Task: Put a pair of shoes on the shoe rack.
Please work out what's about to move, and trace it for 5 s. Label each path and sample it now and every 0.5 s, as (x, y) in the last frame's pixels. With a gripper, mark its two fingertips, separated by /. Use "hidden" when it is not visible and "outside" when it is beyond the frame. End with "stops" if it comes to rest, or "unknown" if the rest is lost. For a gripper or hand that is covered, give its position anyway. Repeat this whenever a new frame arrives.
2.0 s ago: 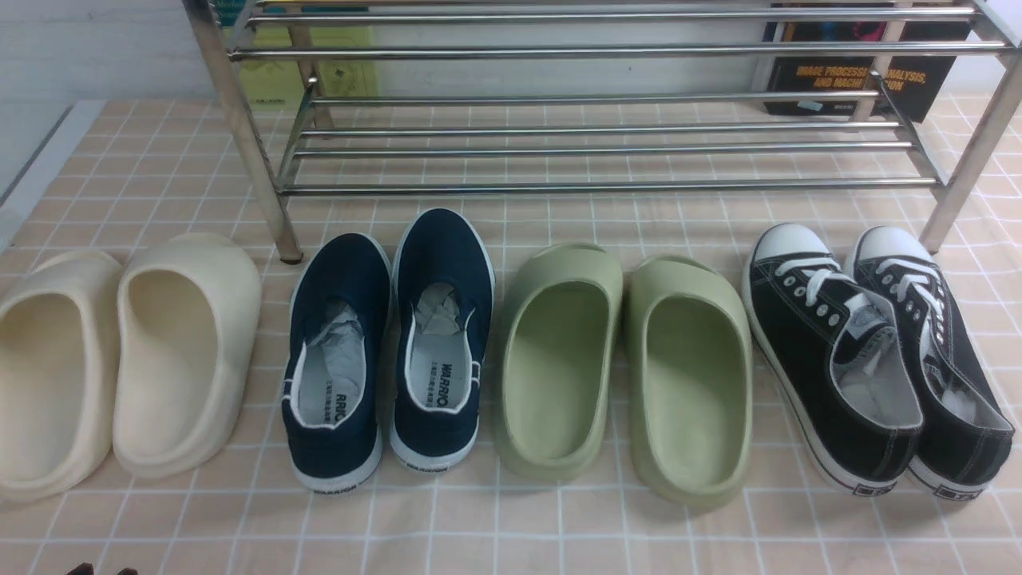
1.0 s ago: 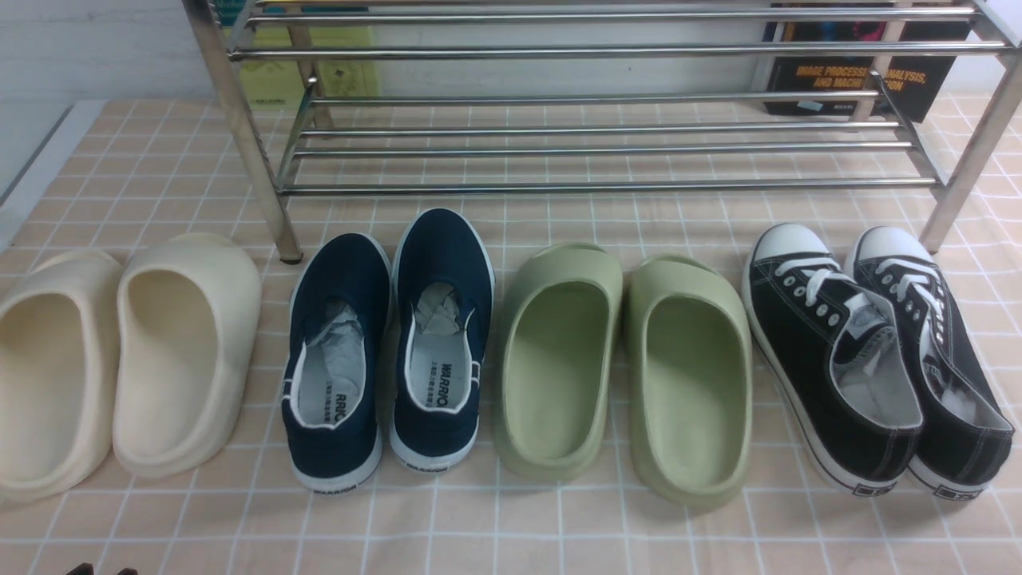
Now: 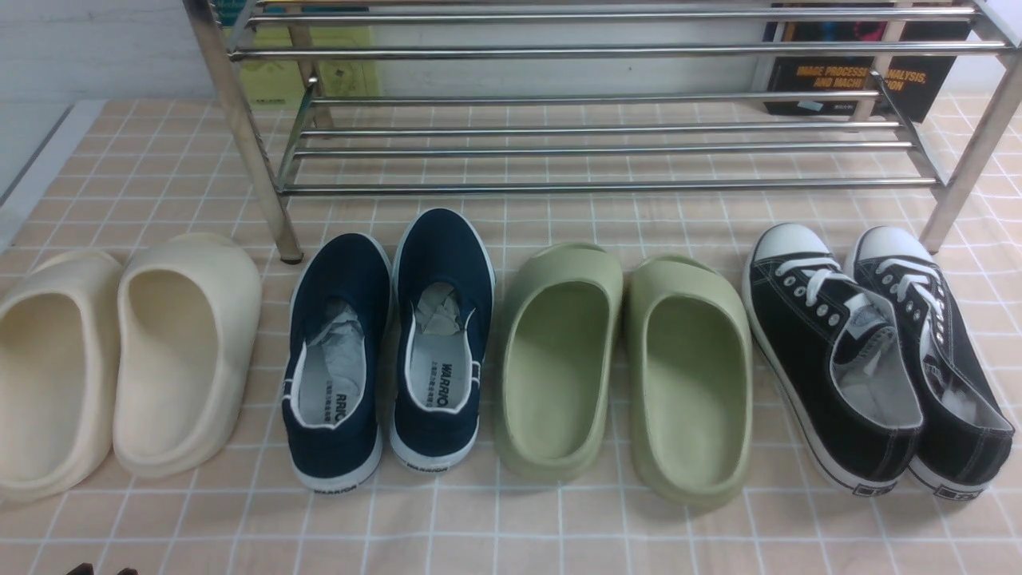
black canvas sneaker: (832, 356) (832, 356) (832, 356) (832, 356) (838, 338) (854, 294) (838, 244) (799, 191) (761, 138) (745, 118) (744, 119)
robot's right gripper: outside outside outside (954, 403)/(958, 403) (805, 400)/(857, 385) (830, 375)/(832, 375) (814, 272)/(816, 272) (732, 183)/(734, 182) (719, 138)/(722, 137) (719, 139)/(730, 133) (762, 91)/(806, 73)

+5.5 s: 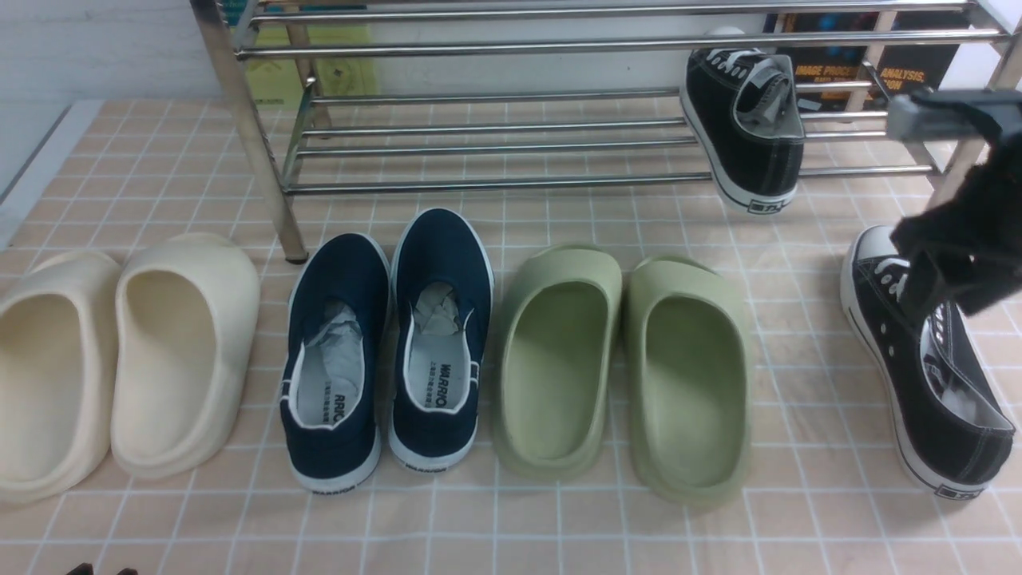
black canvas sneaker: (929, 361) (933, 360) (930, 310) (889, 193) (871, 143) (864, 126) stops
robot's right gripper: (899, 302)/(949, 298) (902, 397)/(921, 395) (935, 305)/(937, 305) (884, 190)/(886, 189) (843, 131)/(845, 130) (835, 128)/(844, 124) (839, 109)/(873, 105) outside outside outside outside

